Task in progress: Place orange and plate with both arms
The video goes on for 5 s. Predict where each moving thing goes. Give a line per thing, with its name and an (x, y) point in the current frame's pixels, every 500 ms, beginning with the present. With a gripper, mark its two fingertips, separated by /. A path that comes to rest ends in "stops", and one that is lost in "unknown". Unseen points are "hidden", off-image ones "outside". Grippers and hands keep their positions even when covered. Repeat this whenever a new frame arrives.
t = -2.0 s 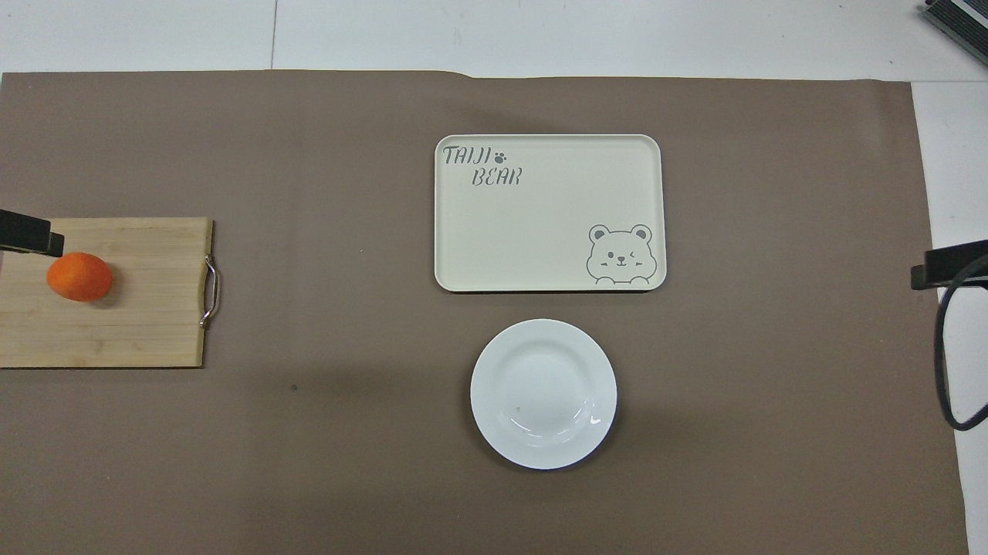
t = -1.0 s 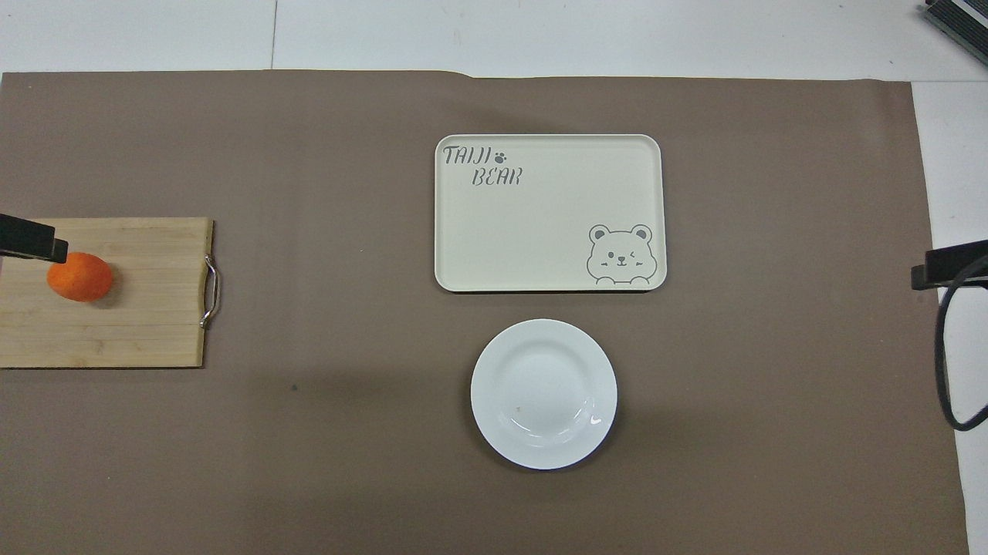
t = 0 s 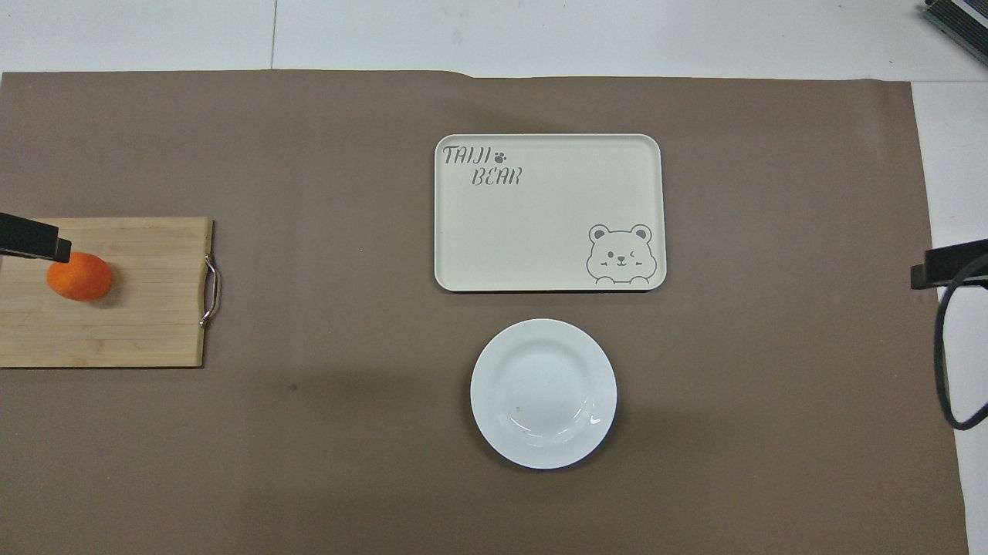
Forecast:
robot's left gripper: (57, 249)/outside (56, 249)/outside (55, 249)/outside (48, 249)/outside (16, 230)/outside (1, 222)/outside (49, 233)/outside (73, 249)/(11, 244) (76, 249)/(16, 245) (86, 256)/(28, 253) (100, 273)/(52, 270)

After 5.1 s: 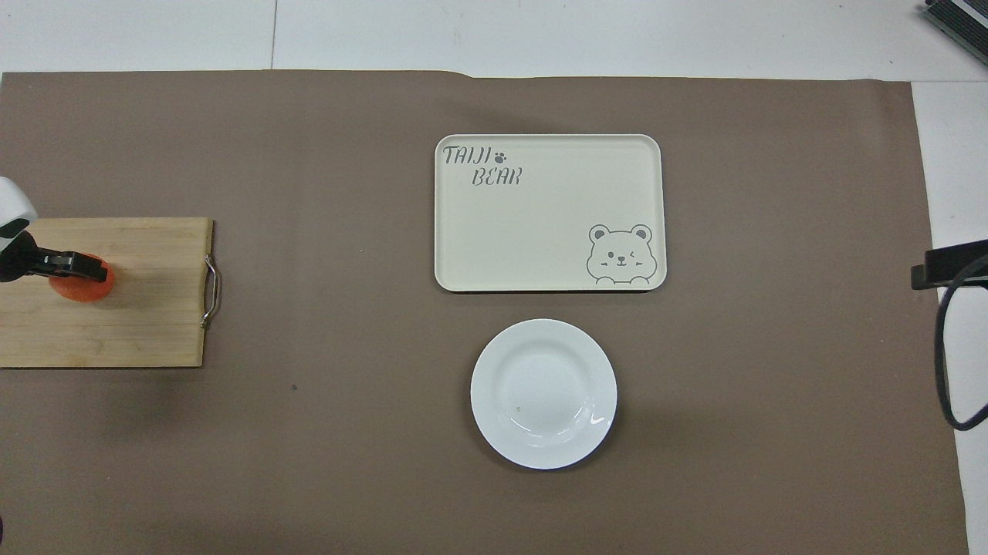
orange: (82, 277) (90, 262) (207, 263) hidden hidden hidden hidden (535, 398) stops
robot's left gripper: (97, 273)/(54, 271) (101, 261)/(56, 256) (222, 256)/(178, 243) (380, 288)/(336, 274) (508, 329)/(463, 316) (555, 404)/(512, 388) (566, 399)/(509, 383) (500, 325)/(442, 316) (338, 261)/(274, 250) (117, 244)/(33, 232) (56, 233)/outside
robot's right gripper: outside/(921, 278) outside/(921, 278) outside/(921, 278) outside/(921, 278) outside/(921, 278) outside/(921, 279) outside/(922, 280) (961, 303)/(878, 293) (817, 313)/(754, 305) (741, 339)/(697, 340) (695, 366)/(660, 368)

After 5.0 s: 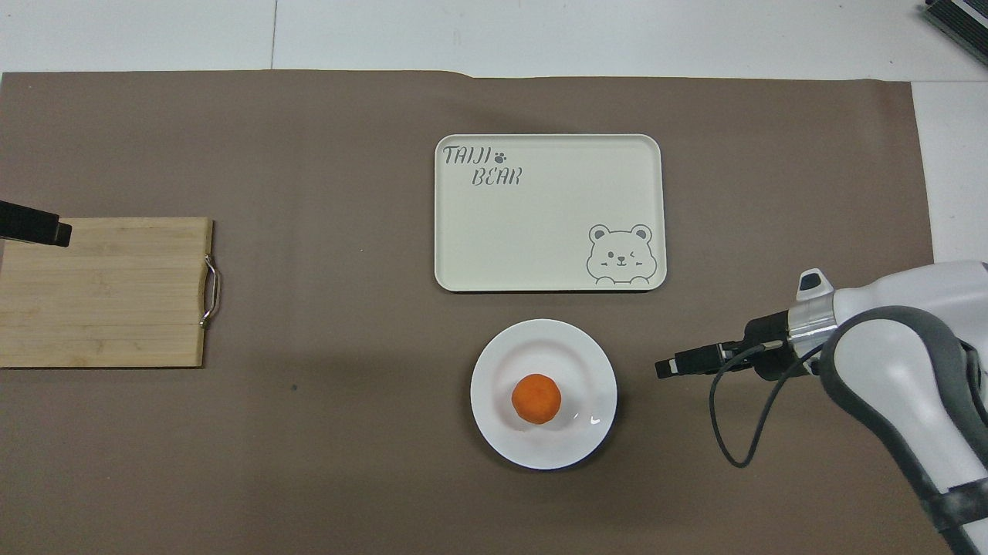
orange: (536, 398) (536, 398) (536, 398) (536, 398) (536, 398) (532, 398) (527, 396) (532, 381) (540, 332) (542, 243) (539, 136)
white round plate: (543, 393) (543, 393) (543, 393) (543, 393) (543, 393) (539, 393) (537, 392) (544, 379) (552, 328) (554, 242) (550, 158)
robot's right gripper: (693, 367)/(658, 370) (658, 397)/(624, 399) (639, 404)/(608, 404) (620, 410)/(590, 407) (614, 416)/(588, 413) (599, 416)/(593, 415) (596, 414)/(594, 414) (604, 401)/(603, 401) (614, 362)/(613, 362) (617, 275)/(616, 274) (607, 185)/(606, 183)

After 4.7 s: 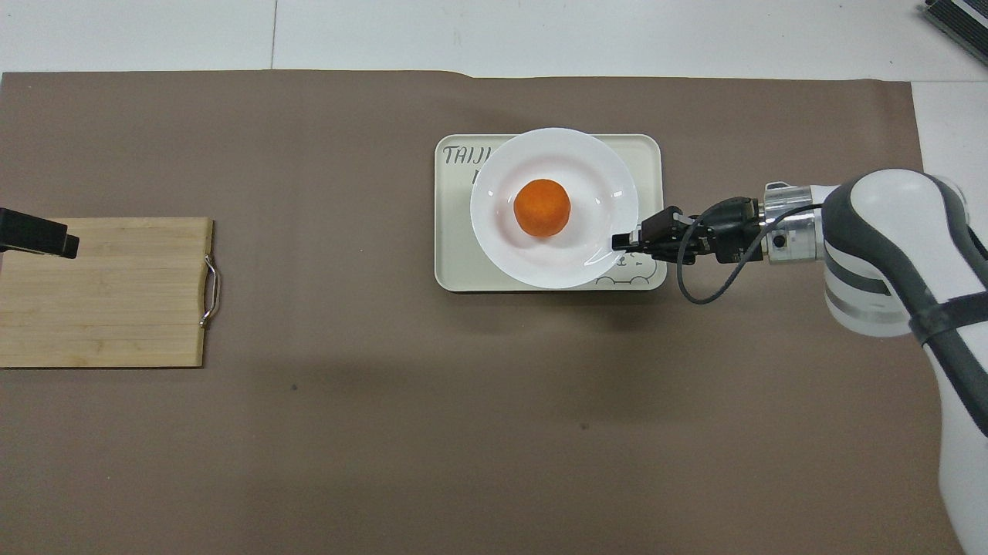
orange: (542, 207) (537, 102) (528, 118) (525, 163) (523, 203) (521, 216) (527, 218) stops
white round plate: (554, 208) (548, 133) (521, 149) (533, 192) (544, 228) (547, 236) stops
robot's right gripper: (615, 244)/(614, 243) (599, 177)/(598, 175) (571, 193)/(570, 191) (587, 248)/(586, 246) (596, 257)/(595, 256) (602, 265)/(600, 264) (642, 252)/(618, 243) (737, 212)/(686, 212) (813, 202)/(748, 208) (920, 244)/(845, 236) (979, 275)/(898, 263)

